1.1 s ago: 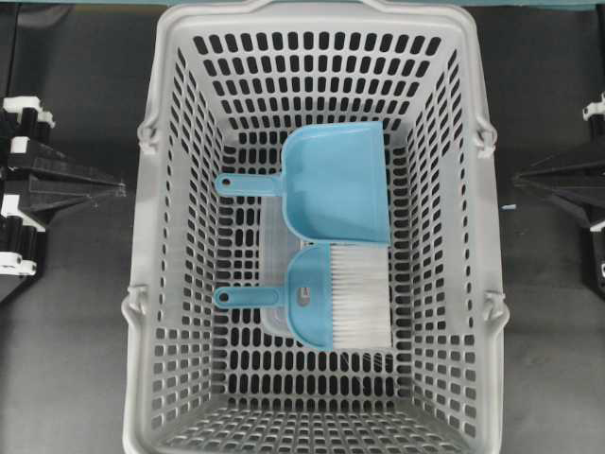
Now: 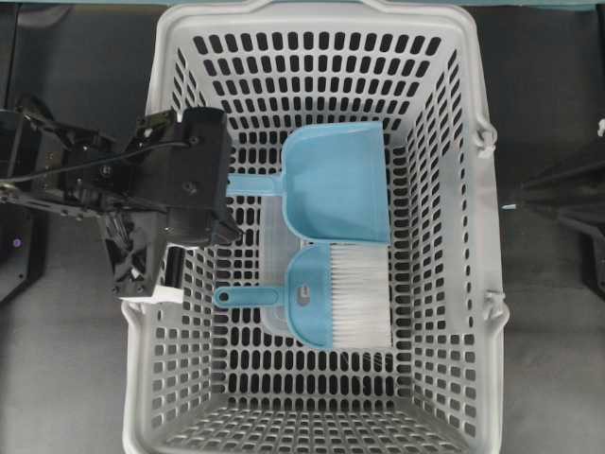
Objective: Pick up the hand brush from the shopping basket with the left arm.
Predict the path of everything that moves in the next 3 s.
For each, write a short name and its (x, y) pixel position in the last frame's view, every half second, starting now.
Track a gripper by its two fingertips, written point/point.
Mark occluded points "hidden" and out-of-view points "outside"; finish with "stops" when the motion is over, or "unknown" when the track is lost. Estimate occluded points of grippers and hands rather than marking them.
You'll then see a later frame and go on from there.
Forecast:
robot's left gripper: (239, 232)/(238, 240) (262, 240)/(259, 312) (265, 261)/(264, 328) (253, 261)/(252, 326) (253, 263)/(251, 327) (256, 281)/(255, 305) (257, 278)/(256, 303)
robot's right gripper: (544, 226)/(541, 190) (544, 246)/(538, 174) stops

